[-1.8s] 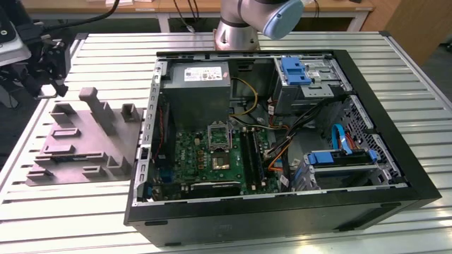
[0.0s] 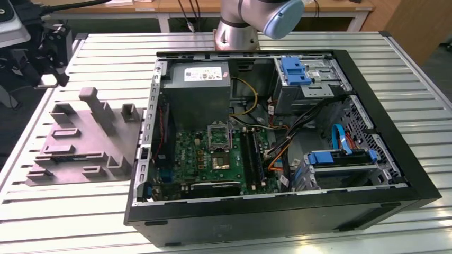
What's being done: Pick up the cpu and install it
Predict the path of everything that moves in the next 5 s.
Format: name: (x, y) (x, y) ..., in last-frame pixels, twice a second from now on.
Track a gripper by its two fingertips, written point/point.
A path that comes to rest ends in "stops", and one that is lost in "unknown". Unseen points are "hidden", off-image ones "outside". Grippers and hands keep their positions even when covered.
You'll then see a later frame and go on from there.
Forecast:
silver square CPU chip: (47, 81) (48, 81) (49, 81) (49, 81) (50, 81) (51, 81) (51, 81) (52, 81) (54, 81) (56, 81) (58, 82)
gripper: (64, 87)/(41, 88) (65, 87)/(41, 88) (65, 87)/(42, 88) (66, 87)/(43, 88) (67, 87)/(44, 88) (67, 87)/(44, 88) (67, 87)/(45, 88) (69, 87)/(46, 87) (72, 86)/(49, 87) stops

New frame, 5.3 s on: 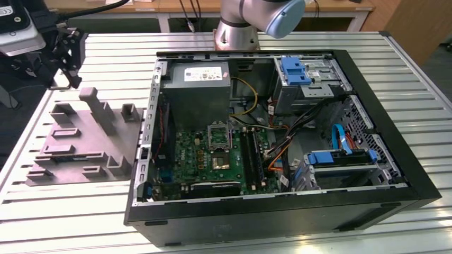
silver square CPU chip: (59, 83) (63, 83) (67, 83) (69, 83) (70, 83) (73, 83) (75, 83) stops
gripper: (76, 88)/(53, 88) (80, 88)/(57, 89) (85, 88)/(63, 89) (86, 88)/(63, 89) (87, 88)/(64, 89) (89, 88)/(67, 89) (92, 88)/(69, 89) stops

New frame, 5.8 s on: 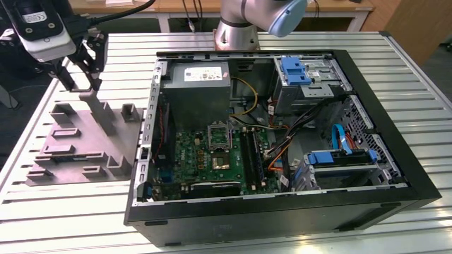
silver square CPU chip: (80, 85) (82, 85) (85, 85) (87, 85) (91, 85) (98, 85) (105, 85) (110, 85) (111, 85) stops
gripper: (96, 90)/(74, 90) (98, 90)/(75, 90) (101, 90)/(78, 91) (104, 90)/(81, 91) (107, 90)/(85, 91) (113, 90)/(90, 90) (121, 90)/(98, 90) (126, 90)/(103, 90) stops

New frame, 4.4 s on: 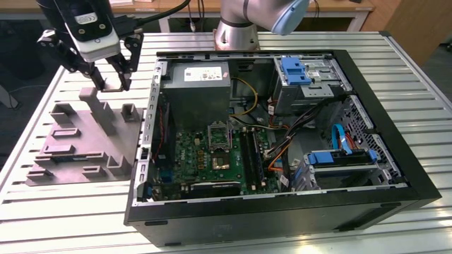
silver square CPU chip: (112, 85) (113, 85) (115, 85) (118, 85) (120, 85) (121, 85) (122, 85) (127, 84) (131, 84) (136, 84) (142, 84)
gripper: (126, 89)/(104, 90) (128, 89)/(106, 90) (130, 89)/(108, 90) (133, 89)/(111, 90) (134, 89)/(112, 90) (135, 89)/(112, 89) (136, 89)/(114, 89) (140, 89)/(118, 89) (145, 89)/(123, 89) (150, 88)/(128, 89) (155, 88)/(133, 89)

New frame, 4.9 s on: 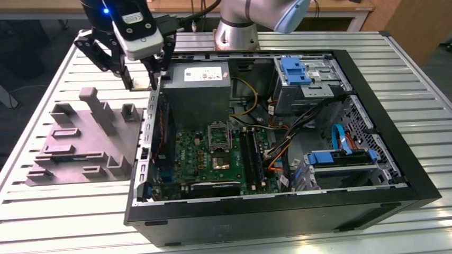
silver square CPU chip: (141, 84) (147, 84) (154, 84) (160, 85) (171, 85) (184, 85) (196, 85) (207, 84) (216, 84) (221, 84) (224, 84)
gripper: (154, 88)/(132, 89) (158, 88)/(136, 88) (163, 88)/(141, 89) (170, 89)/(148, 90) (183, 89)/(161, 90) (195, 89)/(174, 89) (207, 88)/(186, 89) (218, 88)/(197, 88) (228, 88)/(207, 88) (234, 88)/(213, 88) (235, 88)/(214, 88)

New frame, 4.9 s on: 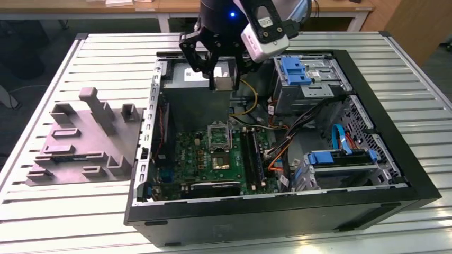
silver square CPU chip: (224, 84) (224, 84) (224, 85) (224, 87) (224, 92) (224, 97) (224, 102) (224, 107) (225, 113) (225, 121) (225, 127)
gripper: (235, 88)/(214, 88) (235, 88)/(214, 88) (235, 88)/(214, 88) (236, 91)/(215, 91) (236, 97)/(215, 97) (236, 102)/(216, 102) (236, 106)/(216, 106) (236, 110)/(216, 111) (236, 117)/(216, 118) (237, 127)/(217, 128) (237, 131)/(217, 132)

